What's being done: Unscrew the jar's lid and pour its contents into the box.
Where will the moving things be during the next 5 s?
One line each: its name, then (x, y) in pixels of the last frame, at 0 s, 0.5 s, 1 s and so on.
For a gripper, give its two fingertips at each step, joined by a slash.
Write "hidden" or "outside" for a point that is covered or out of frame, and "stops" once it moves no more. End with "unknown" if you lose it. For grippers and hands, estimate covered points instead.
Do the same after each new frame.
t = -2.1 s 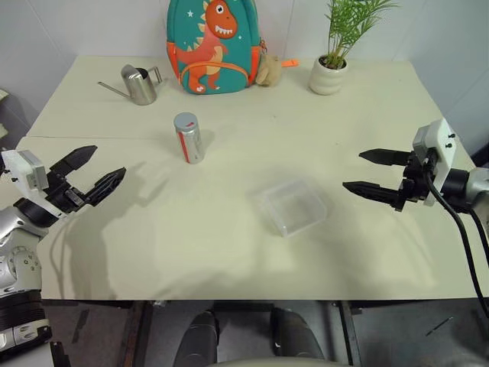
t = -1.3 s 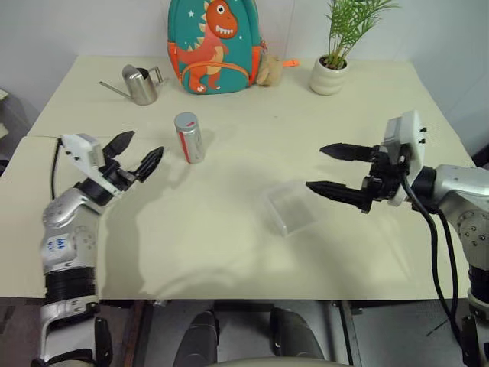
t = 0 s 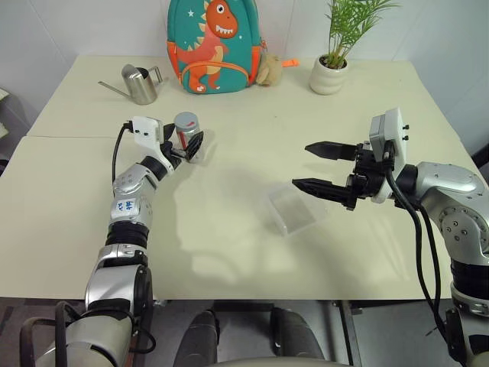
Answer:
silver can-shaped jar with red stripe: (190, 140) (196, 137) (209, 137) (228, 151) (235, 151) (236, 151) (238, 170) (244, 171) (243, 175) (242, 173) (240, 171)
gray round lid with red arrow: (186, 122) (190, 118) (206, 118) (229, 131) (235, 130) (237, 130) (238, 148) (238, 150) (241, 155) (241, 153) (240, 151)
left gripper: (176, 123)/(203, 131) (183, 125)/(202, 131) (200, 122)/(215, 137) (223, 135)/(233, 154) (228, 134)/(238, 154) (230, 134)/(239, 154) (233, 148)/(238, 175) (235, 150)/(238, 179) (236, 154)/(237, 184) (237, 151)/(238, 180) (235, 150)/(237, 179)
right gripper: (304, 148)/(292, 181) (301, 141)/(285, 174) (275, 116)/(250, 149) (246, 114)/(212, 140) (250, 111)/(215, 133) (240, 115)/(216, 134) (231, 132)/(219, 162) (222, 132)/(212, 180) (208, 127)/(196, 177) (212, 124)/(197, 171) (220, 122)/(202, 163)

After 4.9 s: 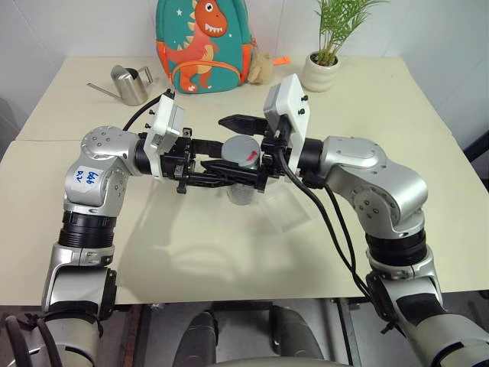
silver can-shaped jar with red stripe: (241, 172) (237, 169) (233, 166) (231, 166) (231, 167) (233, 165) stops
gray round lid with red arrow: (241, 151) (236, 148) (232, 144) (230, 143) (229, 146) (232, 144) stops
left gripper: (236, 151)/(238, 180) (232, 148)/(236, 176) (228, 146)/(234, 171) (227, 145)/(233, 170) (226, 147)/(232, 172) (228, 144)/(234, 170) stops
right gripper: (218, 122)/(200, 163) (229, 122)/(211, 163) (241, 121)/(222, 162) (251, 114)/(231, 154) (251, 97)/(229, 137) (236, 99)/(213, 138) (218, 112)/(196, 150) (222, 110)/(201, 147) (233, 113)/(213, 150) (242, 116)/(221, 154) (248, 119)/(229, 157)

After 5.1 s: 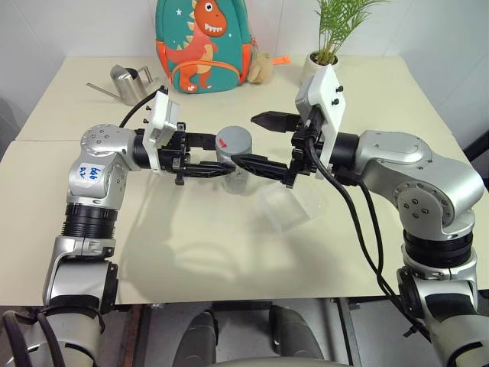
right gripper: (250, 119)/(231, 158) (246, 119)/(226, 157) (241, 117)/(222, 156) (237, 119)/(219, 159) (233, 121)/(215, 162) (232, 124)/(217, 161) (233, 127)/(221, 160) (233, 127)/(222, 158) (232, 126)/(222, 157) stops

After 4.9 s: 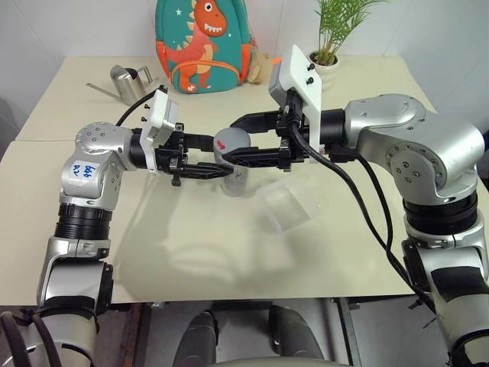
silver can-shaped jar with red stripe: (233, 164) (230, 167) (225, 173) (210, 126) (225, 125) (253, 138) (281, 151) (300, 160) (310, 156) (321, 152) (299, 130)
gray round lid with red arrow: (231, 143) (244, 131) (274, 99) (364, 172) (362, 195) (366, 196) (369, 198) stops
left gripper: (228, 144)/(234, 170) (225, 148)/(231, 173) (222, 155)/(227, 178) (203, 109)/(213, 131) (219, 109)/(228, 131) (250, 125)/(259, 142) (280, 141)/(290, 153) (298, 154)/(310, 165) (305, 155)/(316, 166) (313, 155)/(322, 167) (290, 130)/(302, 144)
right gripper: (229, 125)/(222, 156) (242, 114)/(232, 144) (276, 83)/(261, 112) (371, 162)/(352, 174) (370, 183)/(351, 196) (369, 179)/(349, 195) (369, 174)/(347, 195) (367, 171)/(344, 193) (362, 169)/(339, 192) (357, 168)/(334, 190) (356, 168)/(334, 191)

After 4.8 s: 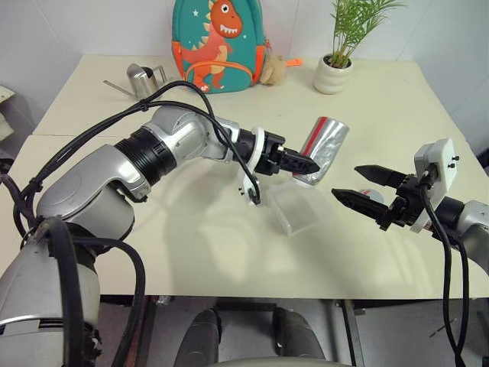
silver can-shaped jar with red stripe: (321, 151) (267, 97) (208, 93) (192, 103) (258, 117) (307, 151) (317, 140) (304, 94) (269, 79) (249, 110) (228, 142)
left gripper: (312, 156)/(320, 169) (257, 91)/(274, 106) (195, 81)/(215, 91) (179, 94)/(199, 100) (250, 114)/(267, 117) (301, 151)/(311, 156) (311, 145)/(319, 152) (302, 106)/(311, 93) (265, 85)/(280, 71) (241, 111)/(261, 110) (216, 137)/(241, 148)
right gripper: (354, 168)/(331, 190) (359, 168)/(338, 192) (359, 166)/(341, 192) (368, 170)/(354, 199) (384, 183)/(368, 213) (382, 182)/(363, 211) (376, 180)/(356, 208) (372, 177)/(353, 207) (370, 174)/(353, 206) (368, 170)/(353, 201) (367, 165)/(354, 196)

